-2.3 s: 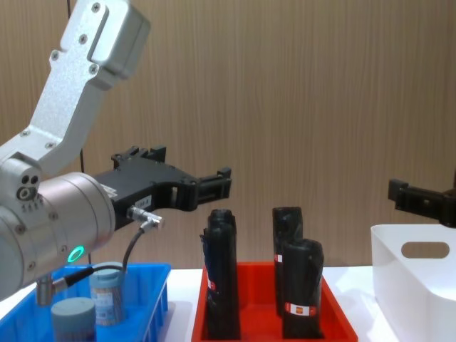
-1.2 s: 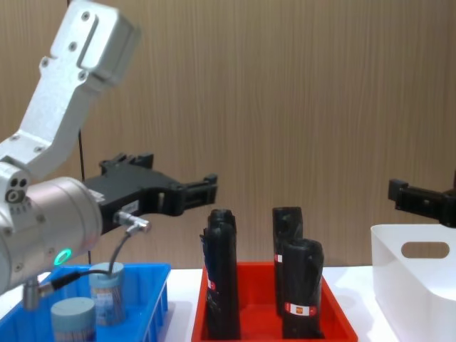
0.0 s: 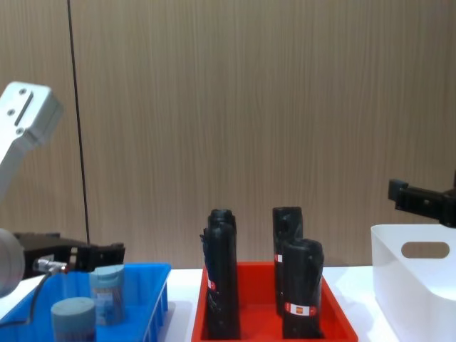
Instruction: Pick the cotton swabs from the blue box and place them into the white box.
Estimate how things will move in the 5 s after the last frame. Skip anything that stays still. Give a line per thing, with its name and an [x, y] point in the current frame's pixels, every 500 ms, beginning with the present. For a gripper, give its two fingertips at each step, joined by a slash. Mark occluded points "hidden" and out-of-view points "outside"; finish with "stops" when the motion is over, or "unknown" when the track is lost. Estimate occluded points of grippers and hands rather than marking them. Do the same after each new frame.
cotton swab jar with blue lid: [74, 330] [74, 330] [74, 330] [74, 330] [74, 329] [82, 306] [98, 269] [116, 231] [151, 205] [184, 189] [201, 196]
left gripper: [54, 240]/[118, 252] [50, 268]/[110, 278] [47, 293]/[103, 301] [50, 303]/[101, 309] [58, 305]/[97, 311] [70, 282]/[105, 289] [84, 243]/[119, 252] [99, 203]/[137, 215] [132, 173]/[171, 190] [164, 154]/[201, 173] [180, 160]/[216, 177]

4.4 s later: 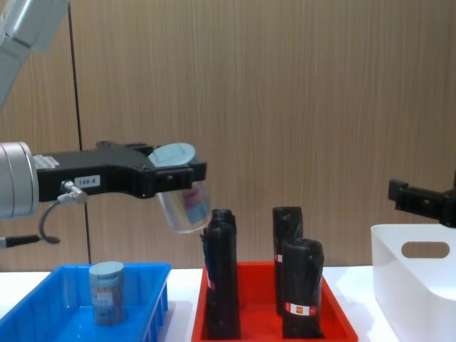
cotton swab jar with blue lid: [181, 188] [198, 195] [214, 201] [231, 207] [232, 214] [233, 221] [234, 225] stops
left gripper: [160, 153]/[198, 172] [176, 159]/[213, 176] [193, 164]/[228, 181] [209, 170]/[243, 185] [210, 176]/[244, 192] [212, 182]/[245, 199] [213, 186]/[246, 204] stops
right gripper: [396, 190]/[455, 178] [396, 190]/[455, 178] [396, 190]/[455, 178] [396, 190]/[455, 178] [390, 190]/[451, 177] [384, 190]/[445, 176] [370, 191]/[429, 175] [343, 205]/[391, 181] [313, 230]/[356, 199] [286, 254]/[327, 218] [262, 273]/[301, 231]

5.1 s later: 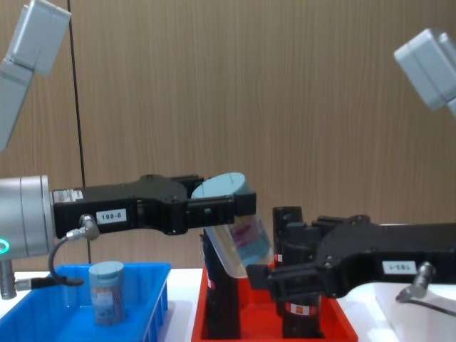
cotton swab jar with blue lid: [234, 225] [234, 225] [234, 225] [233, 224] [238, 223] [249, 221] [261, 219] [322, 207] [392, 195] [434, 206] hidden
right gripper: [257, 276]/[296, 233] [235, 279]/[275, 233] [224, 272]/[266, 226] [226, 265]/[263, 228] [232, 260]/[266, 228] [245, 257]/[278, 225] [257, 254]/[291, 222] [316, 238]/[350, 213] [384, 222]/[417, 204] [425, 231]/[449, 215] [441, 246]/[455, 232]

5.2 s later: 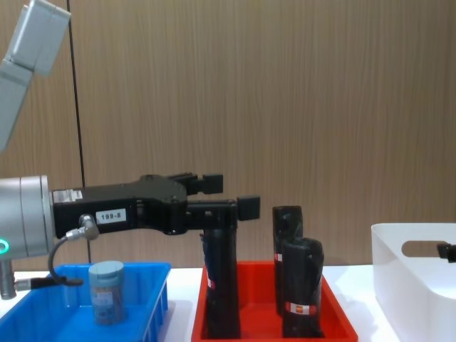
left gripper: [214, 184]/[249, 208] [213, 185]/[253, 209] [208, 184]/[255, 208] [198, 179]/[251, 203] [183, 170]/[242, 193] [166, 158]/[229, 181] [160, 154]/[225, 177] stops
right gripper: [443, 250]/[455, 238] [434, 248]/[455, 236] [418, 241]/[455, 227] [405, 226]/[455, 210] [398, 209]/[455, 194] [396, 190]/[455, 179] [396, 190]/[455, 178] [390, 194]/[455, 182] [367, 224]/[425, 209] [346, 254]/[397, 237] [322, 274]/[369, 256]

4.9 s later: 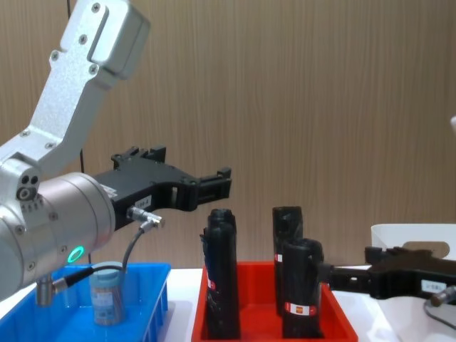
black garbage bag roll: [302, 303] [302, 303] [301, 301] [299, 300] [298, 299] [308, 252] [347, 183] [398, 160] [425, 185] [442, 216] [439, 249]
right gripper: [326, 273]/[373, 255] [306, 278]/[352, 259] [300, 275]/[339, 257] [295, 271]/[326, 255] [289, 268]/[313, 253] [301, 217]/[324, 204] [344, 147]/[366, 137] [395, 125]/[417, 116] [421, 153]/[442, 146] [434, 183]/[455, 176] [427, 200]/[455, 192]

